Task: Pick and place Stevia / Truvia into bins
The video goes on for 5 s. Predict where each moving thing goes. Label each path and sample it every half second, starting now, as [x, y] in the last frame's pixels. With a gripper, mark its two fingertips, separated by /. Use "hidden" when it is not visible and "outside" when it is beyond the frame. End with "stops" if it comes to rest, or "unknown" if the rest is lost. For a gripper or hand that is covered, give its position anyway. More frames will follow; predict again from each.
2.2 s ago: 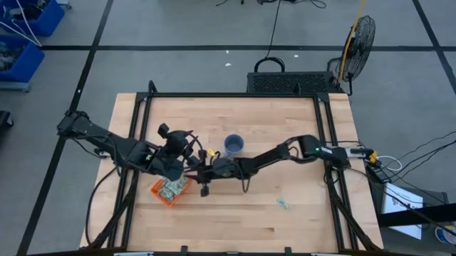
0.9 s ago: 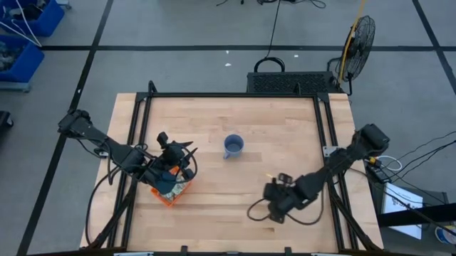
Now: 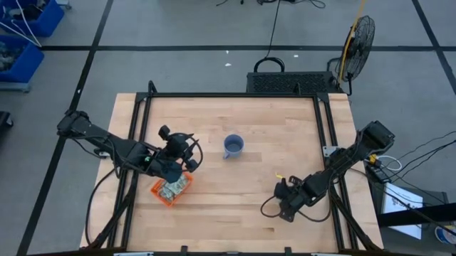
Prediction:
robot's left gripper: [195, 134]/[199, 139] [196, 132]/[201, 138] [196, 131]/[201, 136] [196, 134]/[200, 139] [196, 134]/[201, 139] [180, 139]/[183, 146] [164, 133]/[166, 140] [177, 148]/[178, 155] [170, 141]/[170, 147] [175, 145]/[175, 151] [177, 147]/[177, 153]
robot's right gripper: [281, 204]/[282, 202] [232, 188]/[232, 188] [192, 179]/[192, 178] [186, 178]/[186, 178] [186, 181]/[186, 175] [217, 183]/[216, 177] [260, 177]/[259, 170] [286, 167]/[285, 161] [298, 162]/[296, 156] [294, 162]/[293, 156] [292, 161]/[291, 156]

